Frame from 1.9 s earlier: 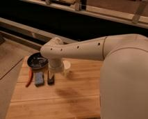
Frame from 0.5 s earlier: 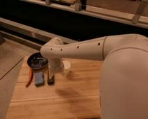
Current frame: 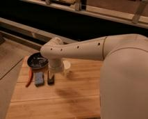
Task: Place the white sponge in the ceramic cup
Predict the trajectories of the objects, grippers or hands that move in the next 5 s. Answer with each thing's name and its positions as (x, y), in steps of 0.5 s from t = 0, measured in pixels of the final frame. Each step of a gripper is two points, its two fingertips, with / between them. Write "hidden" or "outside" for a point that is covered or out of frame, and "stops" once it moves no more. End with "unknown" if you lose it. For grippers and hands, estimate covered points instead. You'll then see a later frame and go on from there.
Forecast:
robot's right gripper: (52, 79)/(66, 77) (52, 79)/(66, 77) (51, 79)/(66, 77) (42, 75)/(57, 69) (39, 72)/(53, 66) (38, 73)/(51, 67) (32, 73)/(45, 67) (31, 76)/(44, 68) (29, 81)/(42, 72) (34, 79)/(47, 72) (35, 78)/(47, 72)

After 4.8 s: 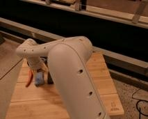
blue-grey sponge: (39, 79) (39, 79) (39, 79) (39, 79) (40, 79) (39, 79) (40, 79) (40, 78) (41, 73) (44, 65) (50, 59)
robot's right gripper: (36, 78)/(48, 72) (33, 78)/(46, 72) (33, 80)/(46, 74) (33, 81)/(46, 75) (35, 82)/(47, 76) (35, 81)/(47, 74) (37, 81)/(46, 76) (41, 78)/(42, 77) (42, 71)/(43, 70) (43, 62)/(44, 62) (51, 57)/(52, 56)

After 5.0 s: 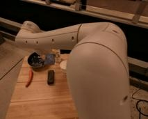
blue-grey sponge: (50, 59) (56, 57) (62, 55) (63, 53) (63, 51) (61, 52) (61, 54) (61, 56) (62, 56) (63, 57) hidden
robot's right gripper: (51, 57)/(52, 56) (64, 53)/(65, 53) (65, 53)/(66, 52) (66, 52)/(67, 51) (65, 49)/(66, 49) (63, 50)/(64, 49) (62, 52)/(63, 52) (63, 53)/(64, 53) (64, 55)/(65, 54) (66, 55)/(67, 55) (67, 55)/(68, 55)

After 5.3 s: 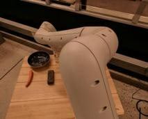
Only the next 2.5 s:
robot's right gripper: (66, 55)/(67, 55) (66, 56)/(67, 56) (66, 58)/(67, 58) (67, 59)/(68, 59) stops

